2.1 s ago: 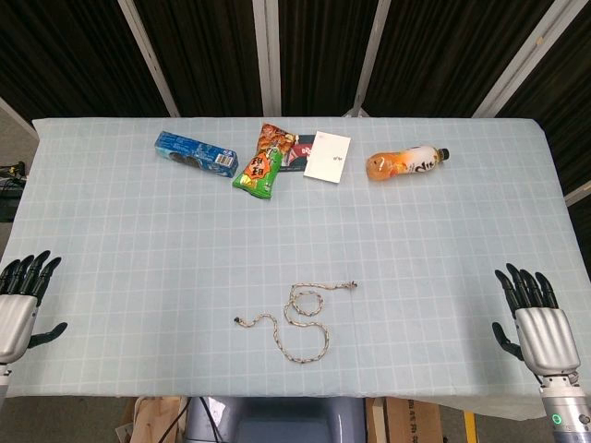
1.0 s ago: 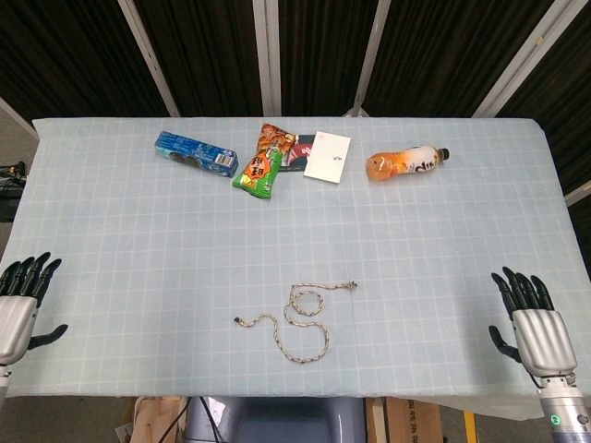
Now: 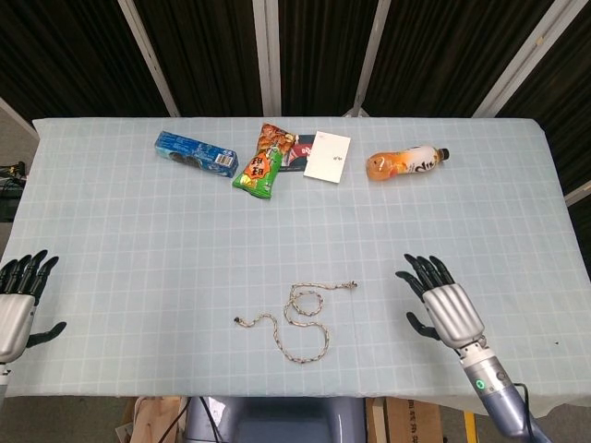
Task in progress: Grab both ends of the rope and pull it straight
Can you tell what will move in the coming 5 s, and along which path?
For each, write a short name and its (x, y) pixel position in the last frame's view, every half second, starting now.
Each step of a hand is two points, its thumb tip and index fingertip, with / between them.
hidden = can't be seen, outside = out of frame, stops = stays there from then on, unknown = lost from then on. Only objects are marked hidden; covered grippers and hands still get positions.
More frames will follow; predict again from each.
left robot hand: (65, 324)/(57, 258) (66, 322)/(59, 256) (68, 322)/(61, 256) (69, 321)/(61, 256) (70, 321)/(62, 256) (70, 321)/(62, 256) (70, 321)/(62, 256) (75, 324)/(67, 258) (121, 322)/(122, 267) (187, 317)/(198, 279) (223, 324)/(232, 298)
right robot hand: (408, 314)/(397, 273) (356, 300)/(349, 279) (340, 298)/(334, 283) (334, 296)/(330, 285) (331, 294)/(329, 285) (330, 292)/(329, 286) (328, 292)/(327, 287) (336, 287)/(335, 283) (347, 283)/(346, 280) (352, 283)/(351, 279) (355, 281)/(354, 278)

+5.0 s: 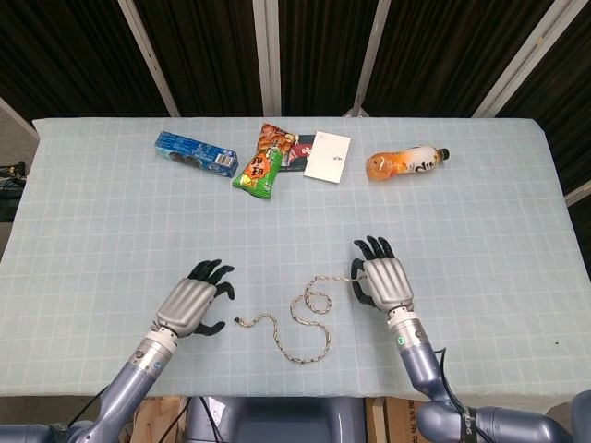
beige braided rope: (304, 317) (306, 316) (308, 316) (308, 316) (308, 316) (308, 315) (302, 310) (292, 295) (276, 280) (271, 270) (274, 271)
left robot hand: (223, 324)/(232, 298) (242, 333)/(249, 310) (250, 330)/(254, 318) (250, 328)/(253, 320) (250, 325)/(252, 321) (246, 321)/(247, 317) (231, 303)/(233, 299) (187, 278)/(189, 274) (133, 267)/(135, 264) (95, 271)/(96, 267) (94, 278)/(96, 274)
right robot hand: (355, 281)/(354, 278) (360, 280)/(359, 277) (364, 279)/(363, 275) (365, 280)/(364, 276) (365, 280)/(365, 276) (365, 281)/(364, 278) (368, 279)/(367, 276) (390, 275)/(390, 271) (417, 272)/(417, 268) (445, 266)/(445, 262) (455, 266)/(455, 263)

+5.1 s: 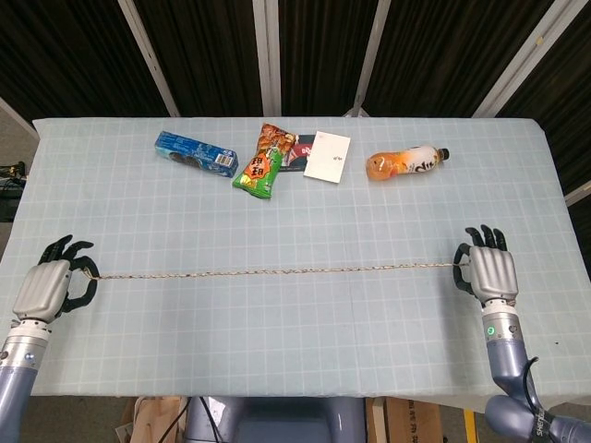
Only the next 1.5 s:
beige braided rope: (275, 271) (279, 277) (282, 278) (274, 289)
left robot hand: (95, 280)/(97, 276) (101, 284)/(102, 281) (102, 286)/(104, 282) (99, 303)/(99, 264)
right robot hand: (456, 267)/(456, 263) (454, 270)/(454, 267) (459, 271)/(459, 268) (462, 282)/(464, 240)

